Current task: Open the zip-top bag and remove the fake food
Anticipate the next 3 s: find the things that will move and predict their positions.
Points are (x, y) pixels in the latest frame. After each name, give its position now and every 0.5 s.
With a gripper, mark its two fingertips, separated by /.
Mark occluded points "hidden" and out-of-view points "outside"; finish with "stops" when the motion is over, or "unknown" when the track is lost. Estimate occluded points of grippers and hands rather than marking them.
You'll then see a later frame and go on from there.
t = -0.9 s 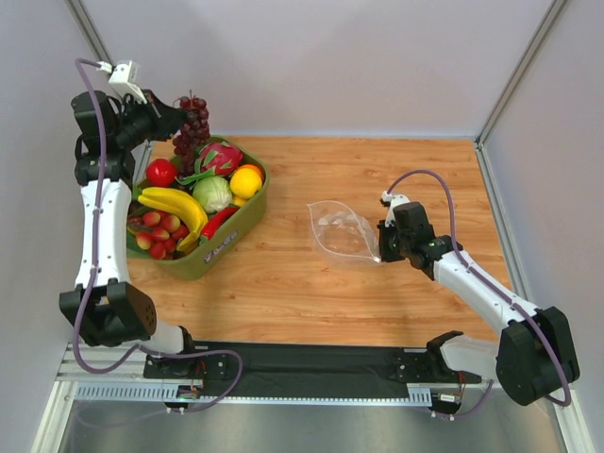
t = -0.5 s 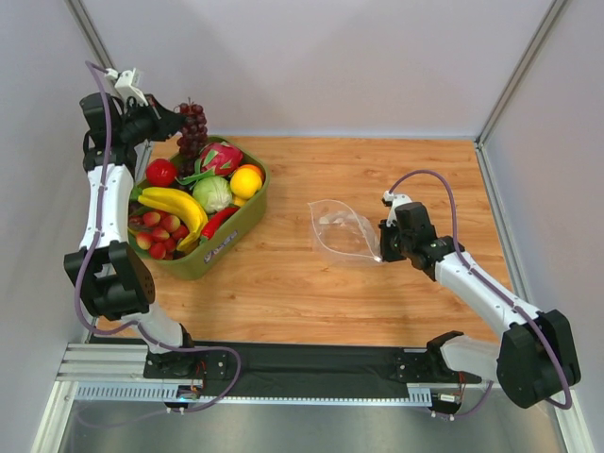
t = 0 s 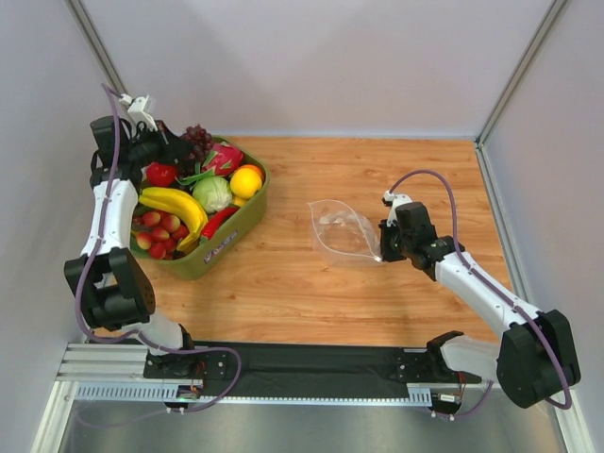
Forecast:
purple grape bunch: (193, 147) (196, 153) (203, 160) (205, 163) stops
clear polka-dot zip-top bag: (343, 233) (343, 234) (344, 234) (344, 234) (344, 234) (336, 236) (330, 251)
robot's left gripper: (194, 145)/(194, 145) (202, 157)/(202, 157) (204, 159)/(204, 159) (201, 164)/(206, 165) (196, 164)/(213, 169) (177, 158)/(204, 163) (147, 179)/(182, 179)
robot's right gripper: (378, 250)/(378, 250) (378, 251)/(378, 251) (378, 252)/(378, 252) (377, 252)/(377, 252) (377, 252)/(377, 252) (374, 251)/(385, 250) (371, 218)/(404, 214)

